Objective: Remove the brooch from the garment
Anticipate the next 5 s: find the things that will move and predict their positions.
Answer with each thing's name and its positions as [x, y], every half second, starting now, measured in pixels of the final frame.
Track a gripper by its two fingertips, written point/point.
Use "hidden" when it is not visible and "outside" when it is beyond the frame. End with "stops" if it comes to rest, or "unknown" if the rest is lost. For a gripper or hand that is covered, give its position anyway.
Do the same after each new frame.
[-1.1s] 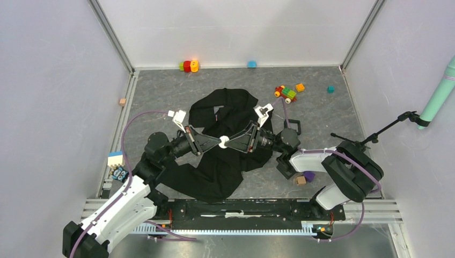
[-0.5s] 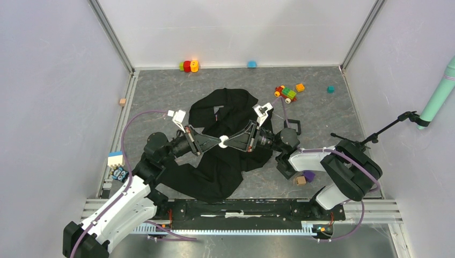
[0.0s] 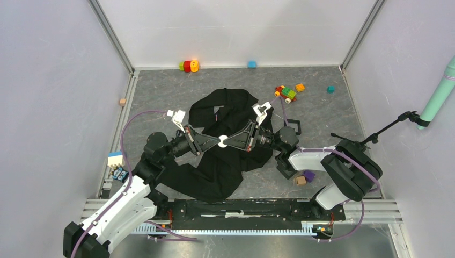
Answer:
round white brooch: [223, 141] [221, 142] [221, 143] [224, 149] [239, 163] [213, 129] [223, 135] [225, 146] [225, 150] [225, 150] [230, 156]
black garment: [218, 145] [218, 145] [218, 145] [218, 145] [218, 145] [207, 133] stops
small black square box: [287, 168] [287, 168] [287, 168] [287, 168] [287, 168] [287, 168] [287, 171] [285, 173] [283, 173] [264, 169] [246, 167]
robot's left gripper: [220, 139]/[220, 139] [219, 141]/[219, 141] [218, 142]/[218, 142] [221, 148]/[221, 148] [240, 163]/[240, 163] [206, 125]/[206, 125] [221, 131]/[221, 131] [221, 147]/[221, 147] [222, 147]/[222, 147] [223, 147]/[223, 147] [228, 153]/[228, 153]
robot's right gripper: [223, 140]/[223, 140] [223, 141]/[223, 140] [223, 141]/[223, 140] [233, 140]/[238, 135] [263, 146]/[280, 141] [278, 155]/[295, 154] [269, 166]/[285, 160] [272, 171]/[289, 164] [274, 174]/[289, 167] [259, 168]/[272, 164] [242, 160]/[250, 161]

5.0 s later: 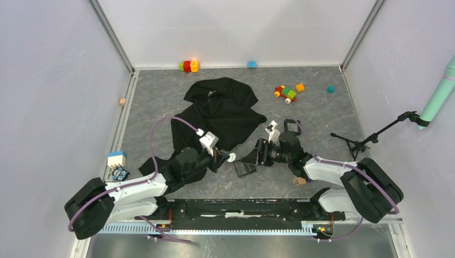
round white brooch: [231, 157] [232, 159] [234, 163] [236, 166] [237, 168] [239, 169] [243, 168] [258, 162] [278, 154] [290, 151] [290, 151]
small black square box: [245, 167] [242, 169] [241, 170] [240, 172] [240, 172] [240, 171] [244, 168] [258, 162] [278, 155] [290, 151] [290, 151]
robot's left gripper: [228, 154]/[228, 154] [230, 158]/[230, 158] [231, 162]/[231, 162] [233, 166]/[233, 166] [235, 167]/[235, 167] [240, 171]/[241, 172] [239, 169]/[240, 179] [235, 165]/[239, 177] [226, 153]/[236, 168] [217, 149]/[232, 163] [183, 127]/[202, 128]
robot's right gripper: [242, 160]/[251, 161] [241, 160]/[248, 162] [240, 160]/[247, 162] [239, 163]/[246, 165] [239, 163]/[245, 165] [238, 162]/[244, 164] [240, 160]/[246, 162] [258, 150]/[267, 152] [278, 146]/[295, 146] [285, 139]/[305, 139] [297, 129]/[318, 129]

